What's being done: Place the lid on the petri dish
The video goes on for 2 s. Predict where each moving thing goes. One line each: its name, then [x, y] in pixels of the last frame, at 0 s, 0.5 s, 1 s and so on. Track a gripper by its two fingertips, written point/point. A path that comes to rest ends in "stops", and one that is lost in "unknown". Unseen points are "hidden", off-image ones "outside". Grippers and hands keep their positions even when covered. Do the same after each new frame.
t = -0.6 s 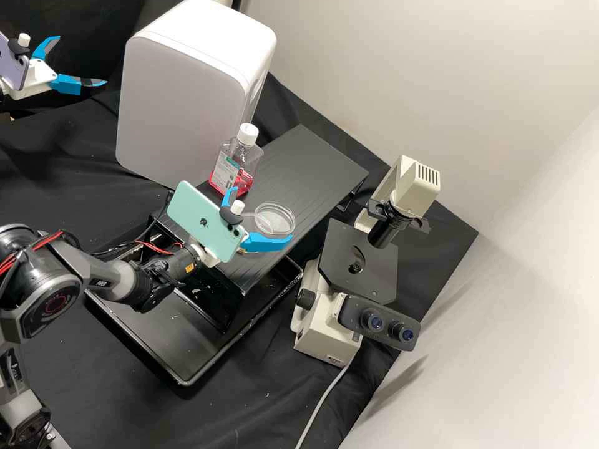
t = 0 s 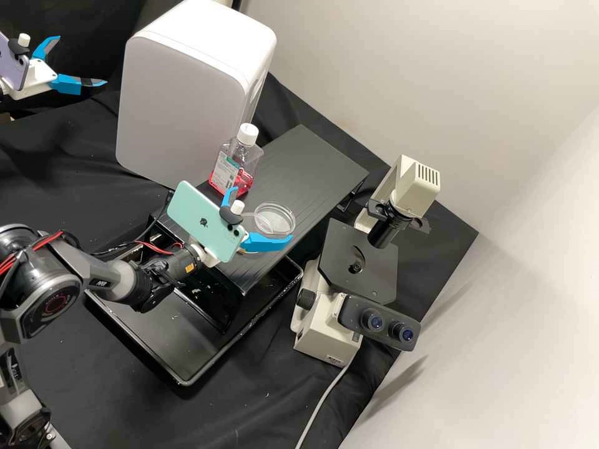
robot's left gripper: [100, 86]/[56, 44] [112, 109]/[77, 62] [95, 169]/[89, 115] [80, 186]/[85, 132] [92, 212]/[104, 152]

